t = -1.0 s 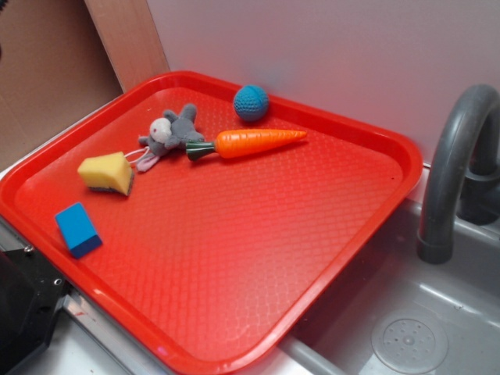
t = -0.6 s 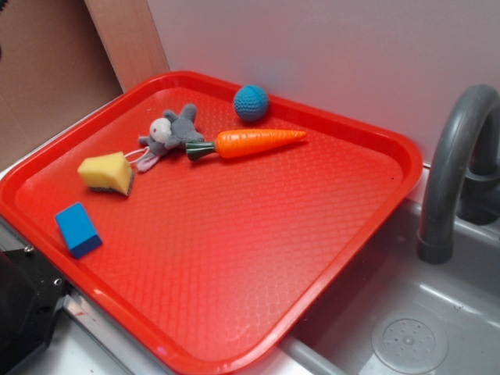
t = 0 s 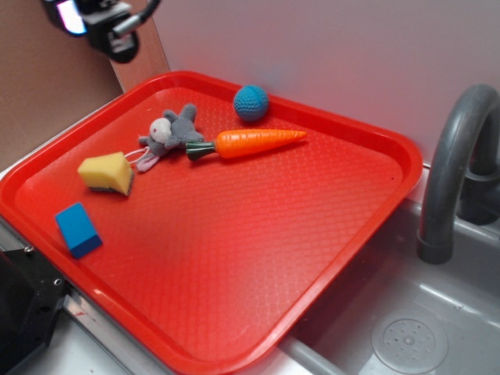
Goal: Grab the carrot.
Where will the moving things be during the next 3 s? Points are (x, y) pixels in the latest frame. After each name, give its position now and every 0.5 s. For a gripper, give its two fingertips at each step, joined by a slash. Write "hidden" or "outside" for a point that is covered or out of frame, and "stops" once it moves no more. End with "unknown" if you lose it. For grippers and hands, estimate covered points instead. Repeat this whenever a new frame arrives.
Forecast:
orange toy carrot: (241, 143) (241, 143) (241, 143) (230, 137) (211, 128) (132, 58) (87, 34)
robot's right gripper: (90, 33)/(126, 53) (163, 55)/(185, 83) (227, 122)/(241, 149) (243, 139)/(254, 161) (218, 128)/(231, 146) (143, 71)/(165, 84) (74, 34)/(98, 44)

